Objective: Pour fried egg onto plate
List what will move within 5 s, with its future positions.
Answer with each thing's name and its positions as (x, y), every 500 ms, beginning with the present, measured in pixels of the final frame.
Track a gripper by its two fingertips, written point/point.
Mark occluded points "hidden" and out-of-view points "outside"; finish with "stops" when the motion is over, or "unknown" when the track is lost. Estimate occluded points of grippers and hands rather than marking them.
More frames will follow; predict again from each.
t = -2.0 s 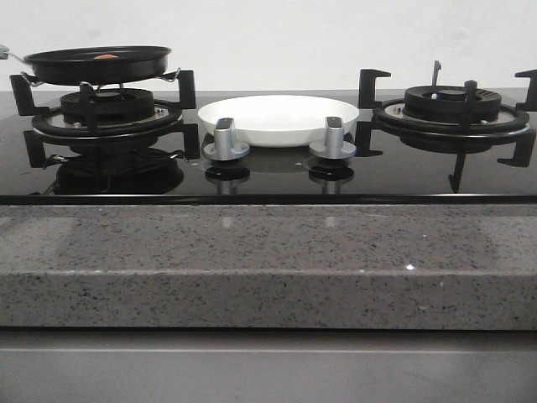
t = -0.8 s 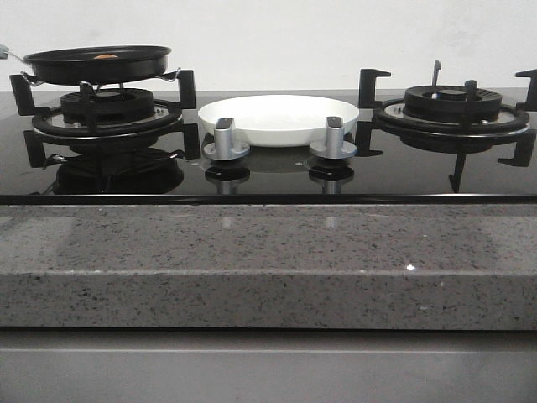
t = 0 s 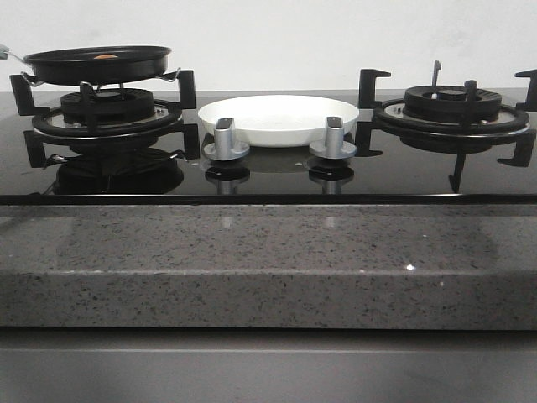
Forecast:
right gripper: outside outside outside outside outside (424, 6)/(472, 13) (384, 43)/(428, 50) (347, 87)/(387, 89) (339, 110)/(378, 109) (342, 115)/(369, 115) (344, 117)/(360, 116)

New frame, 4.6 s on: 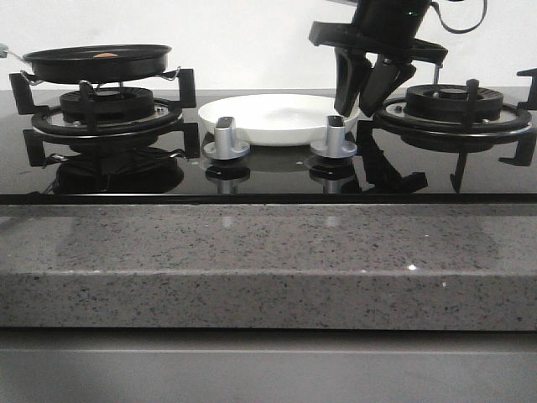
white plate: (279, 120) (280, 122) (280, 114) (272, 63) (250, 4) (259, 54) (275, 111) (275, 120) (275, 129) stops
right gripper: (343, 115)/(367, 115) (344, 118)/(358, 117) (344, 110)/(351, 108) (342, 69)/(350, 65) outside (349, 38)/(359, 35) (365, 93)/(376, 90) (364, 104)/(375, 101) (364, 116)/(374, 111) stops

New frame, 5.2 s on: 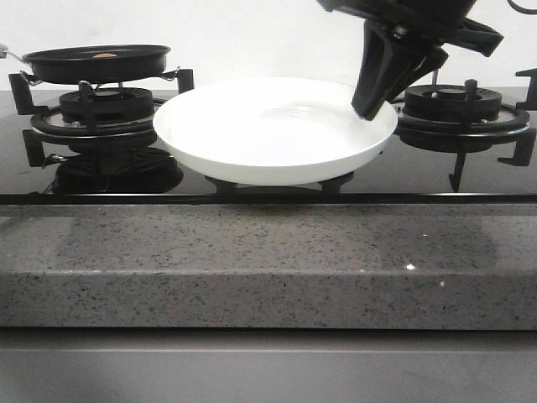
black frying pan: (96, 65) (96, 65) (96, 65) (96, 65) (97, 64) (99, 54) (104, 31) (108, 8) (161, 6) (224, 9) (230, 27)
fried egg: (103, 60) (103, 60) (103, 60) (103, 60) (103, 60) (105, 50) (108, 27) (111, 4) (160, 6) (218, 13) (234, 33)
left gripper: outside outside outside outside (21, 22)/(3, 76) (17, 30)/(5, 61) outside outside outside outside outside

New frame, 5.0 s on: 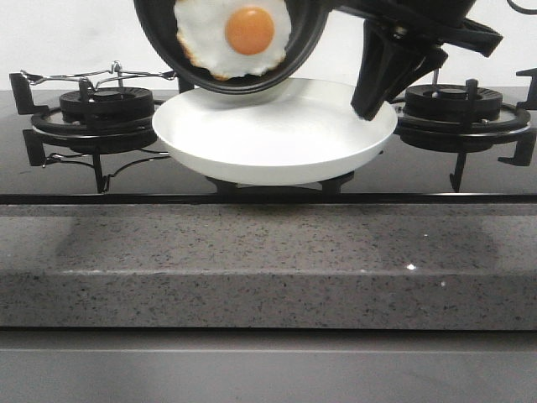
white plate: (275, 131) (274, 133) (274, 133) (274, 133) (274, 133) (274, 133) (274, 133) (274, 133) (274, 133) (274, 111) (280, 58)
black frying pan: (231, 27) (211, 17) (173, 32) (136, 47) (105, 60) stops
fried egg: (233, 31) (251, 119) (251, 119) (251, 119) (251, 119) (251, 119) (251, 119) (251, 119) (251, 119) (252, 100) (261, 49)
right gripper: (363, 118)/(373, 113) (363, 118)/(373, 114) (363, 118)/(373, 114) (363, 118)/(373, 114) (363, 118)/(373, 114) (363, 118)/(373, 114) (363, 118)/(373, 114) (363, 118)/(373, 114) (363, 118)/(373, 114) (362, 97)/(372, 93) (360, 50)/(369, 47)

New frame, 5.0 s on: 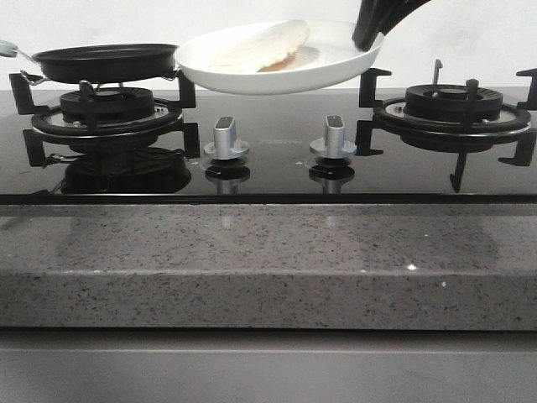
white plate: (279, 57) (284, 101) (282, 110) (280, 119) stops
fried egg: (261, 48) (269, 93) (268, 102) (266, 111) stops
right gripper: (360, 49)/(369, 46) (352, 96)/(362, 94) outside outside outside outside outside outside outside outside outside

